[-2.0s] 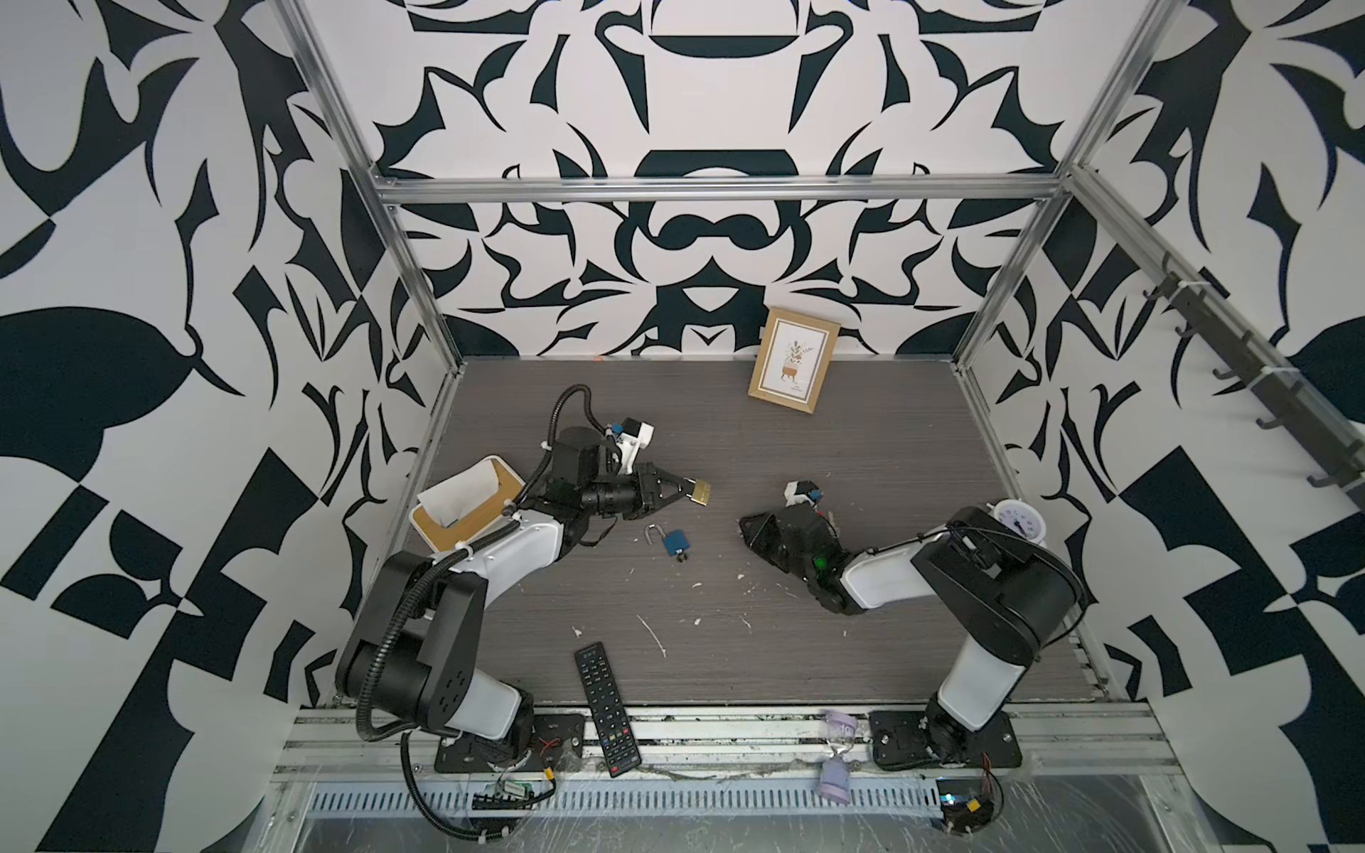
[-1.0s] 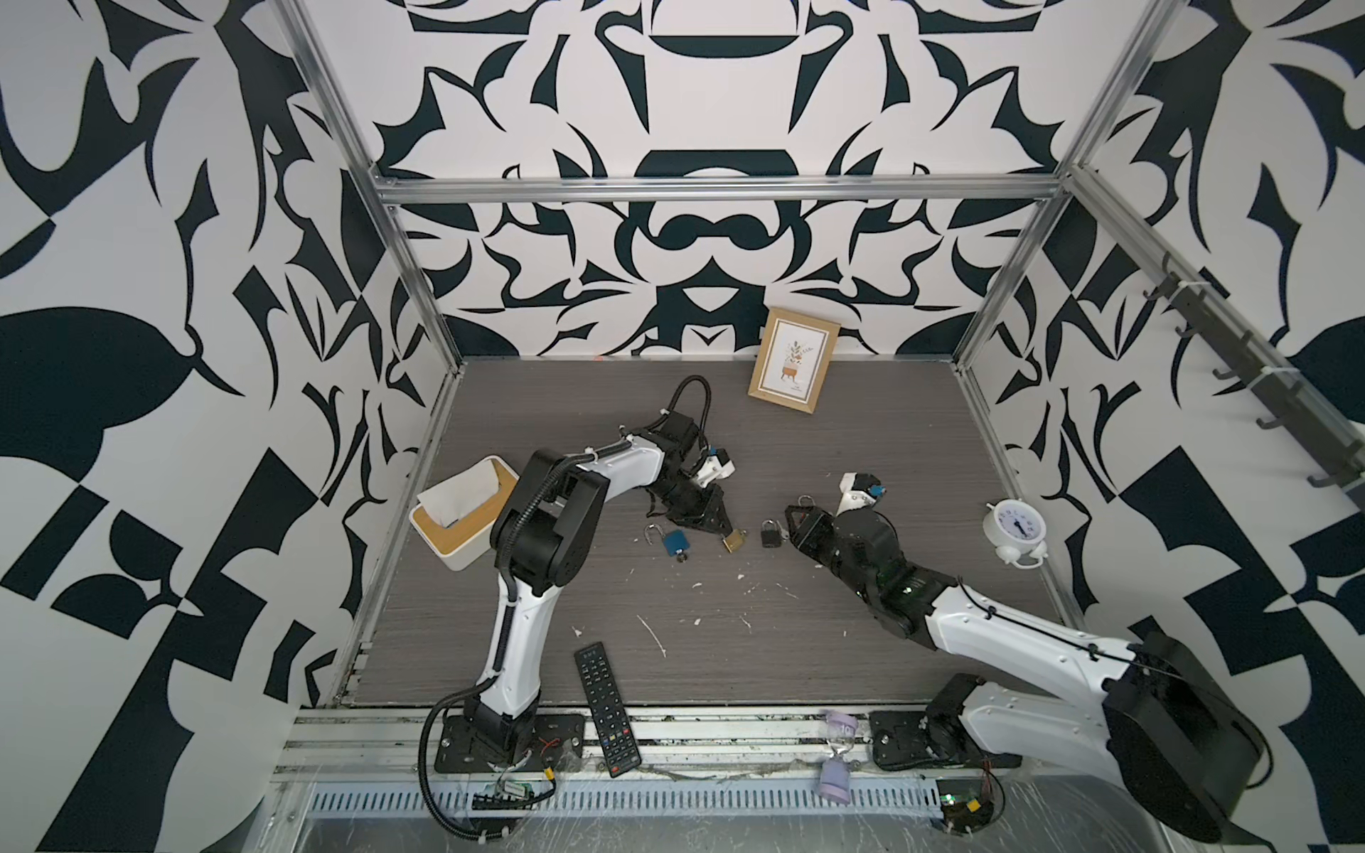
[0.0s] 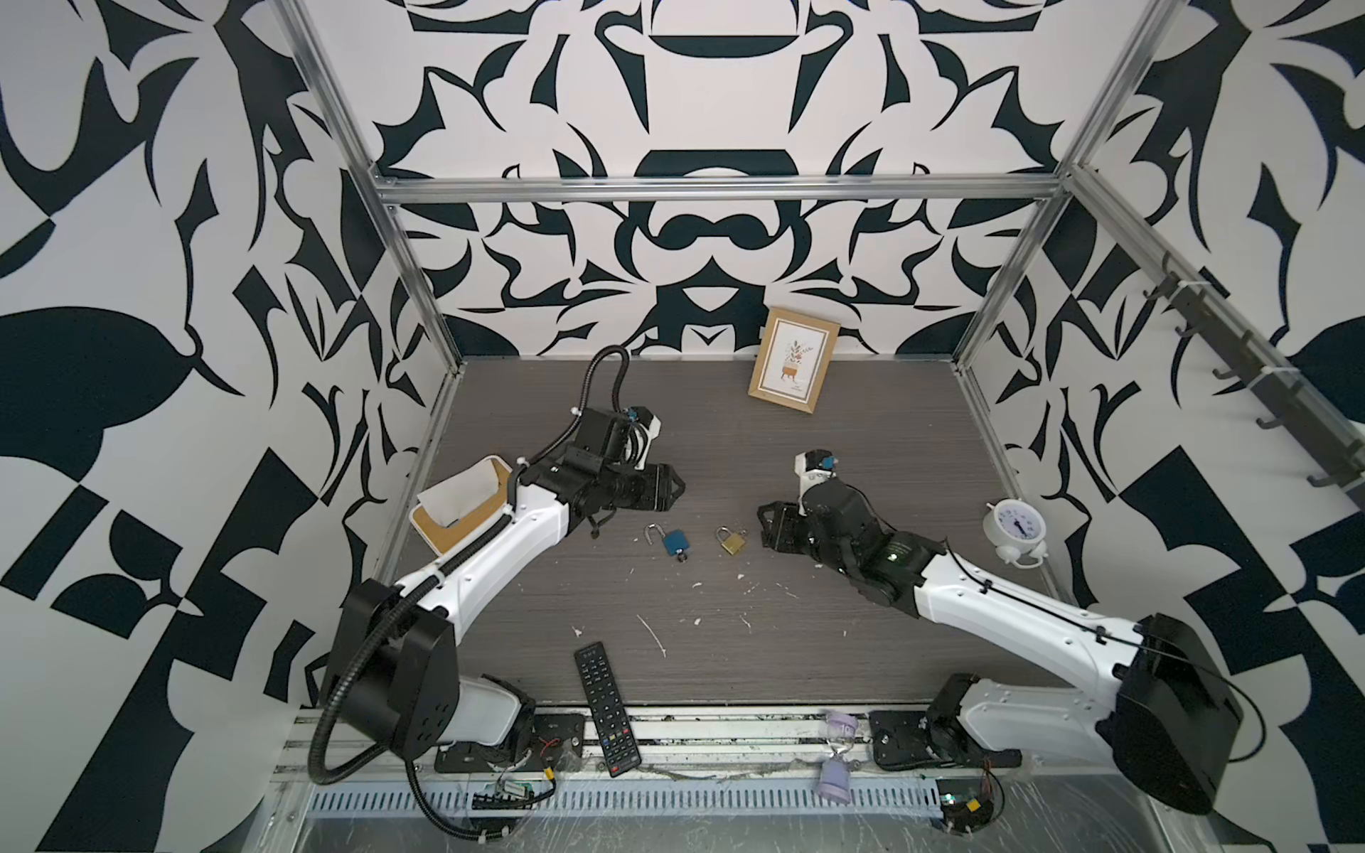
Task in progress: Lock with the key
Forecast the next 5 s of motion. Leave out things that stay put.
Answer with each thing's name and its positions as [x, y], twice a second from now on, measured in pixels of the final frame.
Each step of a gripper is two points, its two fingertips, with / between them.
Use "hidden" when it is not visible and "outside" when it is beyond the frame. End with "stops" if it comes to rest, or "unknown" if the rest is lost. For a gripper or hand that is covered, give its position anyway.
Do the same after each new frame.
blue padlock: [672, 542] [672, 542] [672, 542] [672, 542] hidden hidden hidden hidden hidden hidden [689, 518]
robot's left gripper: [656, 485]/[684, 487] [635, 509]/[665, 499] [619, 515]/[644, 499] [622, 518]/[646, 501] [624, 521]/[648, 505] [626, 524]/[649, 507] [626, 524]/[649, 507] [627, 528]/[649, 512] [645, 518]/[665, 504] [664, 513]/[678, 503] [675, 514]/[681, 509]
robot's right gripper: [760, 512]/[780, 514] [691, 540]/[716, 534] [660, 551]/[685, 541] [665, 552]/[689, 539] [669, 552]/[690, 538] [663, 551]/[685, 537] [665, 550]/[681, 539] [679, 550]/[695, 539] [680, 524]/[694, 511] stops

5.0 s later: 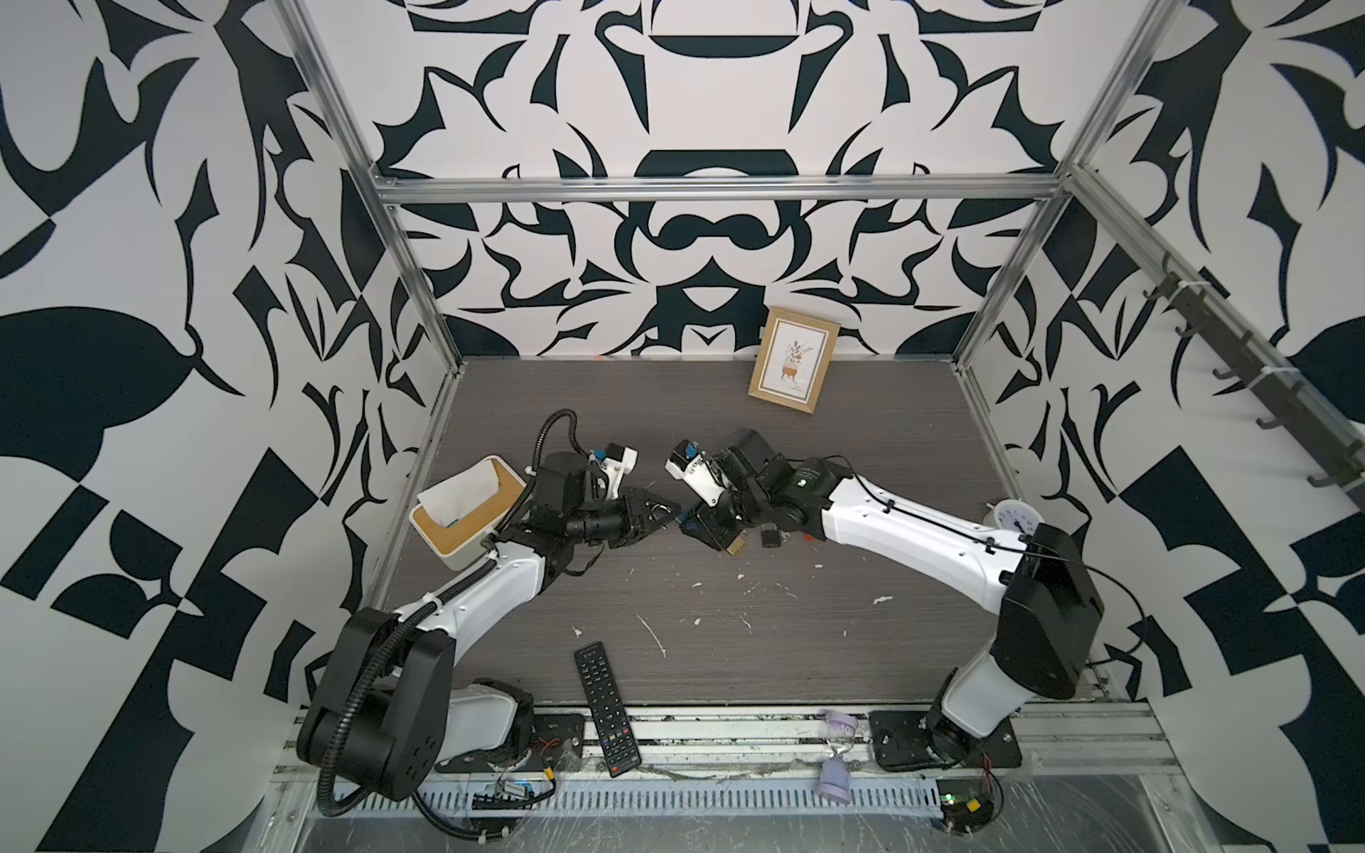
blue padlock: [689, 518] [684, 516] [676, 508] [677, 504] [676, 500] [676, 496] [676, 493] [678, 491] [682, 489] [705, 474] [721, 470]
robot's left gripper: [676, 514]/[681, 510] [679, 505]/[680, 504] [675, 493]/[676, 491] [673, 486]/[674, 484] [674, 480]/[675, 477] [676, 478]/[677, 476] [677, 475]/[677, 473] [678, 473]/[678, 471] [679, 470]/[679, 468] [674, 478]/[677, 459] [665, 468]/[665, 452]
robot's right gripper: [682, 529]/[695, 515] [681, 526]/[695, 512] [689, 521]/[717, 484] [676, 522]/[697, 491] [677, 514]/[690, 496] [676, 507]/[685, 495] [673, 501]/[680, 492] [673, 500]/[681, 490] [678, 495]/[684, 490] [725, 466]/[728, 465] [722, 486]/[723, 487]

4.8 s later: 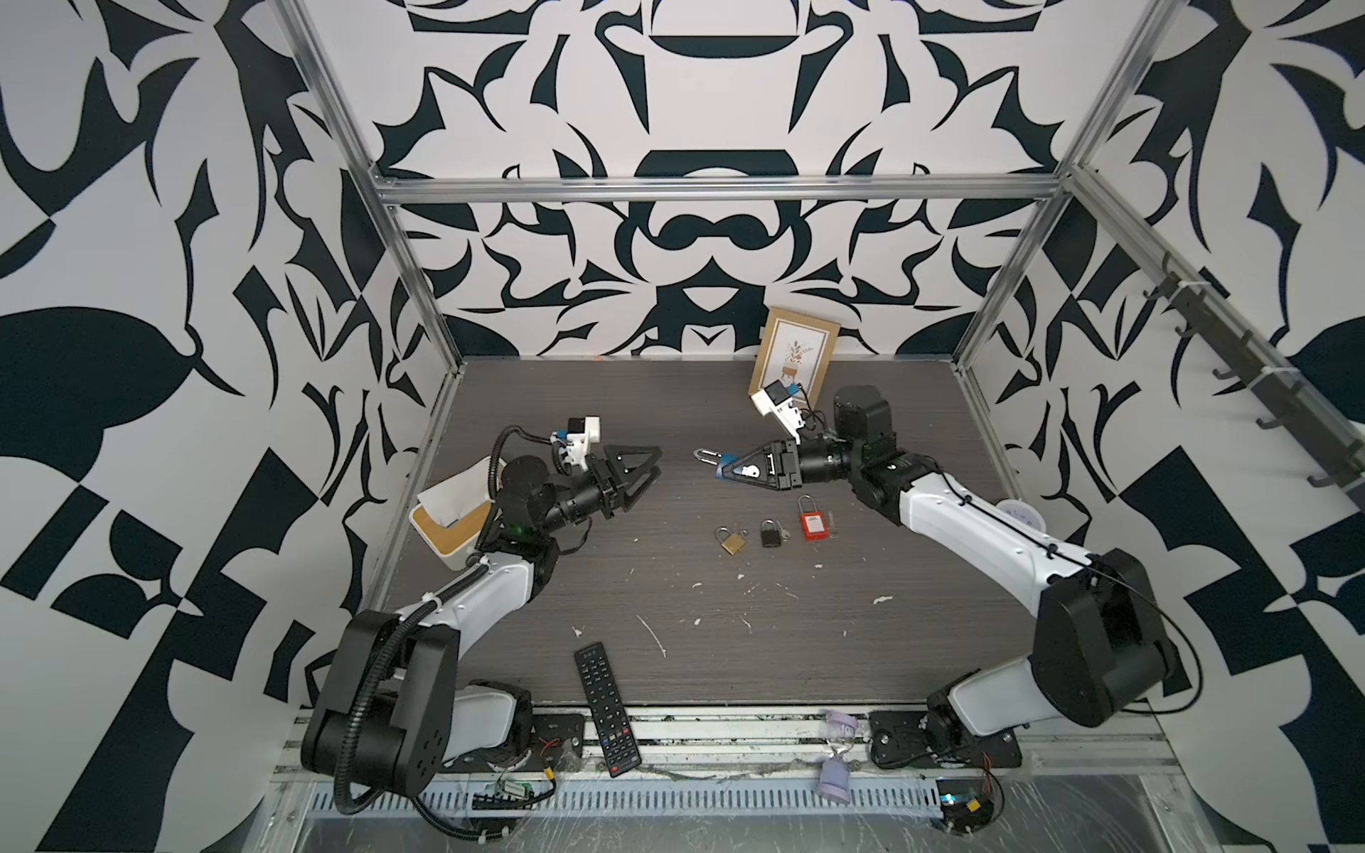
robot's left gripper: [660, 470]/[662, 453] [671, 470]/[671, 456] [705, 480]/[705, 469] [708, 477]/[708, 475] [699, 472]/[699, 470] stops

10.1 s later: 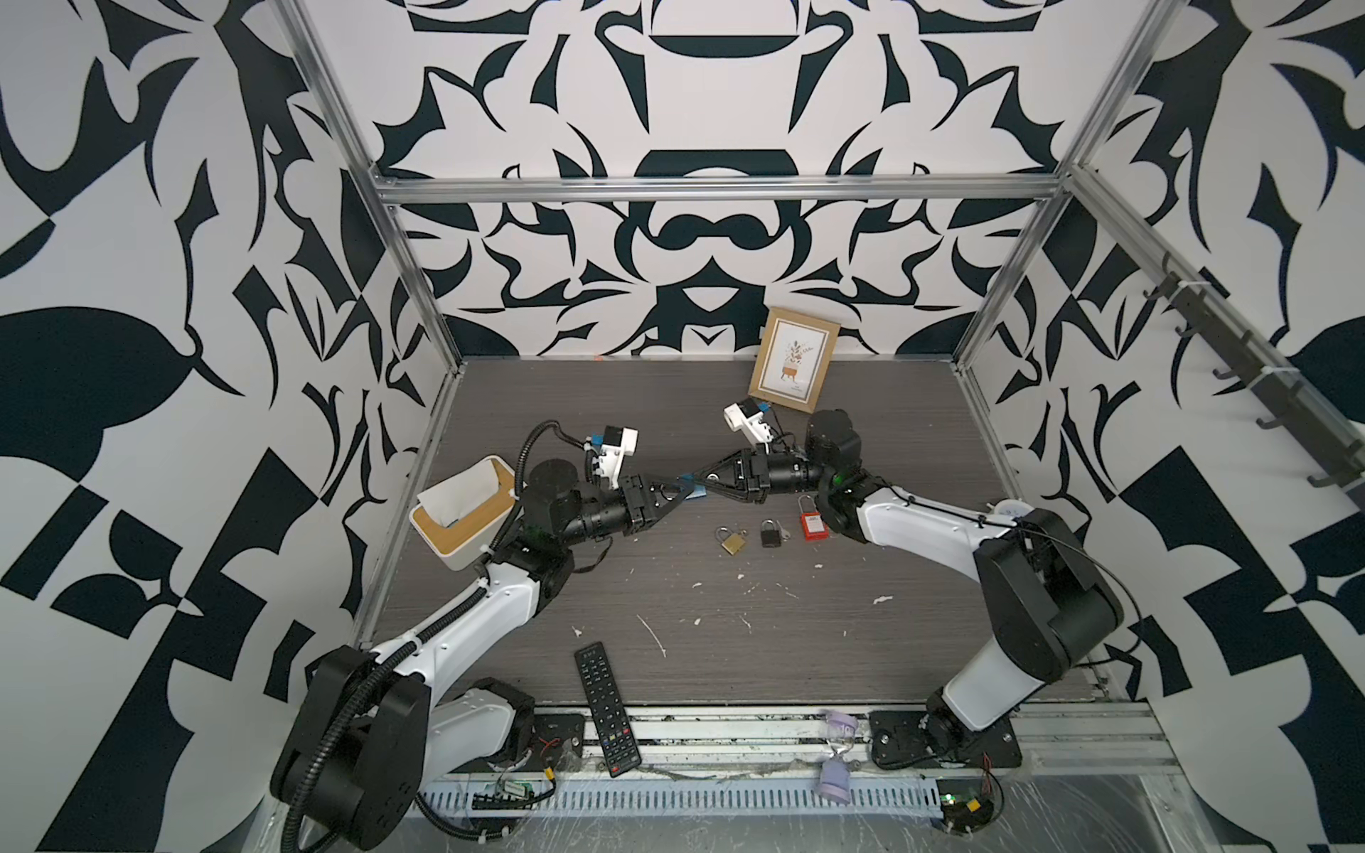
robot's right gripper: [695, 477]/[695, 480] [696, 476]/[696, 478] [709, 463]/[708, 470] [728, 458]/[727, 464] [730, 466]/[732, 472] [723, 468]/[724, 471] [720, 469]/[720, 471] [716, 473]/[716, 475] [715, 474]/[715, 475] [718, 473]/[718, 473] [729, 473]/[729, 474]

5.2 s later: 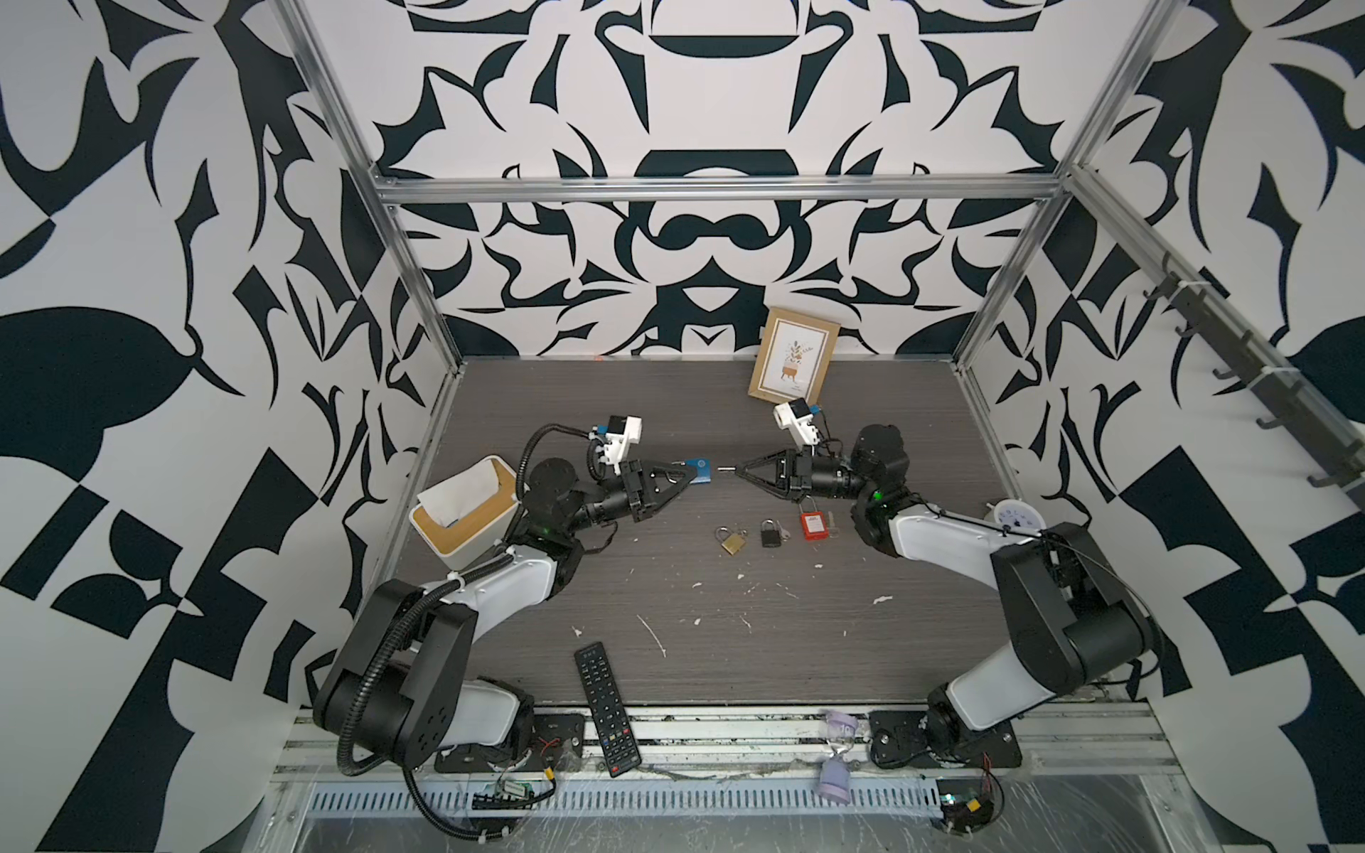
blue padlock: [695, 471] [682, 475] [669, 480] [669, 489] [673, 489] [677, 490] [683, 526] [687, 540] [679, 546] stops
small silver key: [729, 469] hidden hidden hidden hidden [695, 540] stops
robot's left gripper: [696, 475]/[696, 472] [676, 471]/[677, 468] [669, 483]/[671, 481] [666, 493]/[669, 490] [662, 495]/[666, 493] [670, 489]/[675, 489] [680, 530]/[685, 529] [685, 537]/[691, 538] [675, 552]/[681, 552] [661, 523]/[686, 530] [641, 496]/[683, 512]
robot's right gripper: [736, 470]/[736, 471] [720, 496]/[721, 496] [702, 530]/[703, 530] [699, 534]/[701, 536] [696, 536]/[706, 545] [727, 527]/[739, 535] [788, 491]/[802, 498] [775, 508]/[788, 514] [780, 512]/[793, 518] [778, 517]/[792, 522] [780, 507]/[796, 510]

